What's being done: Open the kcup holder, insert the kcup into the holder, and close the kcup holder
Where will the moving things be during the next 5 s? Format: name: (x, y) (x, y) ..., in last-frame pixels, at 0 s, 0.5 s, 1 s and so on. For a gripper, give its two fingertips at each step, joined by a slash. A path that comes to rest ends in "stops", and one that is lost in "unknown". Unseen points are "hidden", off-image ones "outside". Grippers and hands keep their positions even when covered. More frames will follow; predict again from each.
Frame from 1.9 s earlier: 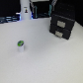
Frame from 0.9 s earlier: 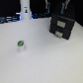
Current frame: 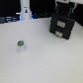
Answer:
black k-cup holder drawer with gray handle: (62, 22) (62, 22) (62, 22) (62, 22) (62, 23) (62, 23) (61, 25) (61, 27) (60, 29) (60, 30) (60, 31)
robot gripper: (57, 13)/(69, 16) (58, 17)/(68, 21) (57, 22)/(66, 25) (56, 24)/(66, 27) (57, 24)/(65, 27) (57, 25)/(65, 28) (56, 29)/(64, 32) (54, 32)/(64, 36) (53, 36)/(63, 40) (52, 38)/(62, 42) (52, 39)/(62, 43)

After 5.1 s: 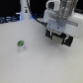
robot gripper: (51, 39)/(62, 43) (50, 38)/(62, 43) (46, 34)/(59, 42) (42, 30)/(53, 40) (37, 28)/(43, 40) (32, 28)/(35, 41) (27, 32)/(27, 44) (21, 37)/(20, 49) (20, 41)/(18, 52) (20, 43)/(19, 54) (21, 43)/(20, 54)

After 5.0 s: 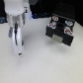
white k-cup with green lid: (21, 46) (21, 46) (22, 43) (27, 36) (34, 26) (41, 17) (47, 15) (52, 14) (53, 15) (54, 15) (57, 14)
robot gripper: (21, 43)/(20, 54) (21, 43)/(21, 49) (22, 40)/(22, 46) (27, 32)/(27, 38) (33, 22)/(35, 27) (39, 14)/(43, 19) (45, 12)/(50, 16) (49, 11)/(55, 15) (50, 13)/(55, 16) (51, 13)/(57, 16) (54, 12)/(60, 15)

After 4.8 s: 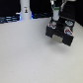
white k-cup with green lid: (56, 14) (59, 15) (61, 17) (62, 19) (61, 21) (61, 23) (61, 25) (60, 26) (60, 26) (60, 26) hidden
robot gripper: (53, 12)/(59, 15) (56, 13)/(62, 16) (58, 15)/(65, 17) (59, 17)/(65, 19) (58, 19)/(65, 21) (58, 20)/(65, 22) (57, 21)/(66, 24) (56, 22)/(67, 25) (55, 22)/(67, 25) (53, 22)/(67, 24) (53, 29)/(67, 34)

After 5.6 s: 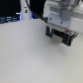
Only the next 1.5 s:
black k-cup holder drawer with gray handle: (60, 31) (60, 31) (60, 30) (61, 27)
robot gripper: (52, 38)/(67, 45) (52, 41)/(66, 45) (53, 42)/(66, 43) (56, 37)/(67, 37)

